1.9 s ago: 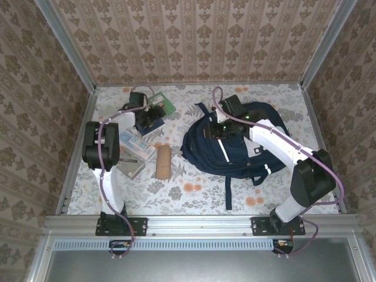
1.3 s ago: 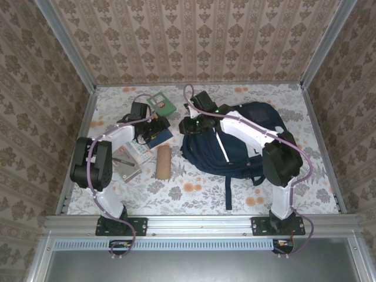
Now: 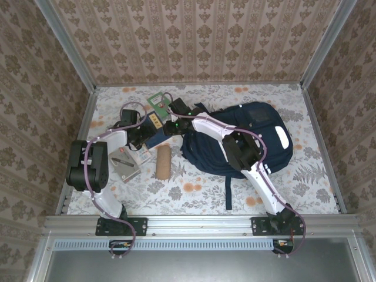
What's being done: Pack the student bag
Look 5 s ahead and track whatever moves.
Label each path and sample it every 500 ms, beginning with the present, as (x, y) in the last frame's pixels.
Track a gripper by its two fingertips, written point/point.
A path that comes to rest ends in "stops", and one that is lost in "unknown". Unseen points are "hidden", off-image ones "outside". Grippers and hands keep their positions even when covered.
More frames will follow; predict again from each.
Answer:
dark blue book with yellow label: (155, 130) (156, 131) (157, 131) (157, 131) (158, 131) (158, 131) (157, 131) (160, 129) (164, 127) (164, 125) (163, 123)
green book: (161, 106) (162, 105) (163, 105) (164, 104) (164, 104) (164, 104) (164, 104) (165, 103) stops
robot's left gripper: (144, 141)/(154, 132) (142, 142)/(152, 133) (143, 143)/(153, 134) (146, 139)/(157, 131) (146, 139)/(157, 131) (146, 138)/(156, 130) (143, 140)/(153, 131) (146, 141)/(156, 132) (153, 137)/(161, 128) (162, 130)/(166, 123) (163, 134)/(163, 133)
robot's right gripper: (166, 133)/(172, 132) (168, 134)/(171, 134) (172, 137)/(174, 137) (168, 130)/(173, 130) (169, 133)/(174, 132) (169, 133)/(173, 133) (169, 134)/(172, 133) (169, 134)/(172, 133) (173, 130)/(177, 130) stops

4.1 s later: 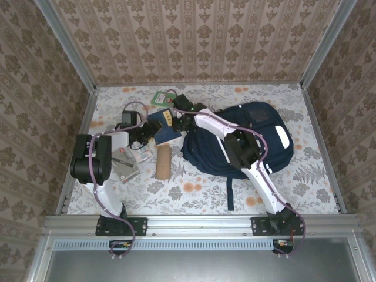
navy backpack: (237, 140) (237, 140) (237, 140) (237, 140) (235, 138) (231, 133) (235, 130) (234, 130) (235, 130) (235, 131) (234, 134)
dark blue book with yellow label: (164, 126) (164, 125) (163, 123) (163, 117) (166, 115) (170, 118) (199, 125) hidden hidden hidden hidden
robot's left gripper: (154, 136)/(162, 127) (162, 131)/(166, 125) (163, 134)/(163, 133) (163, 125)/(164, 124) (163, 123)/(164, 122) (170, 128)/(171, 127) (200, 134)/(201, 133) (224, 138)/(225, 137) (225, 145)/(237, 140) (211, 139)/(225, 136) (184, 125)/(198, 122)
robot's right gripper: (175, 129)/(178, 129) (171, 132)/(174, 131) (174, 130)/(180, 129) (204, 144)/(213, 140) (211, 148)/(212, 147) (218, 119)/(218, 119) (223, 113)/(223, 113) (224, 112)/(225, 112) (227, 112)/(227, 112) (226, 114)/(227, 114) (223, 120)/(223, 120)

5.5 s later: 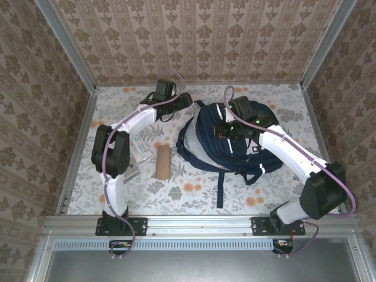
navy backpack: (231, 137) (232, 140) (233, 140) (233, 140) (233, 140) (233, 140) (235, 140) (235, 140) (235, 140) (239, 140) (241, 140)
green book: hidden (167, 100) (166, 103) (161, 119) (163, 137) stops
robot's left gripper: (176, 106)/(189, 100) (169, 97)/(179, 91) (167, 100)/(175, 93) (160, 118)/(168, 110) (157, 133)/(166, 123) (150, 132)/(159, 123) (150, 135)/(159, 127) (150, 138)/(160, 130) (149, 140)/(158, 135) (149, 139)/(158, 135) (148, 141)/(156, 137)
robot's right gripper: (216, 131)/(217, 131) (214, 138)/(214, 138) (209, 142)/(220, 141) (197, 127)/(209, 126) (176, 130)/(183, 131) (169, 136)/(175, 137) (174, 137)/(181, 139) (171, 137)/(180, 139) (172, 137)/(180, 138) (176, 137)/(186, 139) (175, 137)/(184, 139)

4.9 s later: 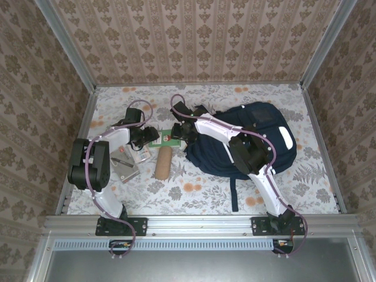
green book: (164, 138) (164, 138) (163, 136) (161, 133) (161, 130) (163, 127) (170, 111) (175, 99) stops
robot's left gripper: (148, 141)/(156, 137) (150, 142)/(155, 140) (150, 141)/(154, 139) (148, 140)/(153, 138) (149, 138)/(154, 135) (150, 138)/(157, 134) (151, 121)/(158, 113) (156, 116)/(160, 103) (166, 111)/(166, 97) (163, 100)/(162, 94) (161, 97)/(161, 95)
robot's right gripper: (176, 137)/(185, 139) (174, 138)/(182, 140) (174, 135)/(179, 138) (173, 129)/(176, 132) (166, 126)/(169, 128) (167, 128)/(170, 130) (175, 108)/(177, 110) (181, 99)/(183, 101) (181, 96)/(182, 98) (180, 97)/(181, 99) (180, 97)/(182, 102)

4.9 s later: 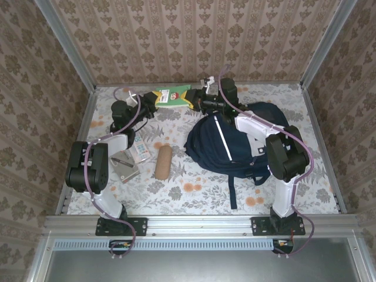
navy backpack: (240, 140) (240, 140) (240, 140) (240, 140) (237, 134) (233, 130) (230, 129) (228, 131) (227, 134) stops
green book: (173, 96) (168, 103) (166, 110) (168, 116) (183, 126) (194, 132) hidden hidden hidden hidden hidden
robot's left gripper: (161, 96)/(161, 95) (155, 104)/(155, 103) (153, 107)/(153, 105) (155, 111)/(155, 109) (168, 120)/(169, 119) (195, 126)/(196, 125) (227, 129)/(228, 128) (216, 134)/(227, 127) (175, 131)/(189, 123) (131, 148)/(146, 138) (114, 168)/(133, 156)
robot's right gripper: (180, 97)/(181, 100) (198, 111)/(205, 114) (208, 141)/(217, 139) (214, 145)/(214, 145) (223, 119)/(223, 119) (222, 109)/(222, 109) (223, 107)/(223, 107) (225, 109)/(225, 109) (221, 114)/(221, 114) (216, 122)/(216, 122) (214, 122)/(214, 122)

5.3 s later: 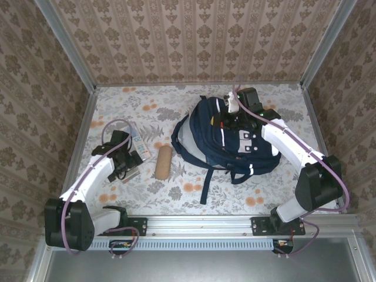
grey book: (123, 164) (123, 164) (126, 158) (129, 152) (150, 145) (172, 137) (190, 131) (191, 132) (193, 132) stops
robot's left gripper: (116, 174)/(135, 163) (118, 178)/(137, 167) (121, 176)/(136, 168) (127, 161)/(143, 155) (171, 138)/(187, 135) (188, 137)/(203, 135) (184, 140)/(200, 138) (181, 143)/(201, 142) (171, 132)/(187, 129) (170, 135)/(179, 134) (176, 130)/(176, 130)
robot's right gripper: (212, 122)/(213, 122) (211, 123)/(211, 123) (210, 122)/(211, 122) (212, 120)/(212, 120) (214, 115)/(214, 115) stops

